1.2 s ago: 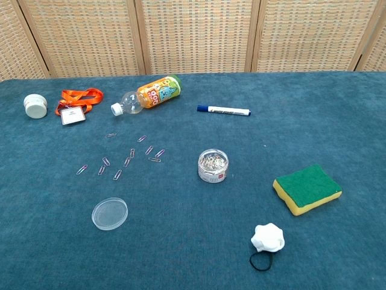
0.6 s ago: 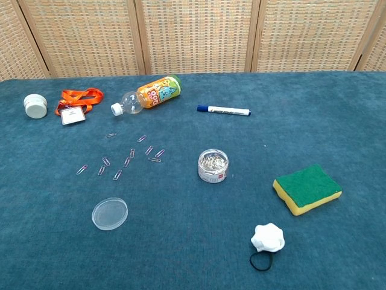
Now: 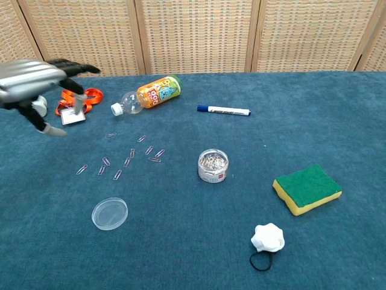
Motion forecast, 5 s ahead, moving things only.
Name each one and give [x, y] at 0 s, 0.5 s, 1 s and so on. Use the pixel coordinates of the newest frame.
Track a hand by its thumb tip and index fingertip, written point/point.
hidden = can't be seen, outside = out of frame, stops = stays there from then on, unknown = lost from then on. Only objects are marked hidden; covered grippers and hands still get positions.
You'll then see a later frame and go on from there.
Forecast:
purple paper clip: [106, 161] [106, 161] [106, 161] [107, 161] [109, 161] [106, 154] [115, 139] [161, 131] [201, 148] [205, 155] [205, 161]
robot hand: [65, 134]/[77, 112] [96, 155]/[107, 141] [100, 161]/[109, 152] [104, 162]/[110, 155] [107, 161]/[111, 159] [104, 153]/[107, 151] [112, 139]/[115, 136] [158, 130]/[161, 128] [198, 146]/[200, 144] [201, 153]/[216, 130] [198, 160]/[233, 104]

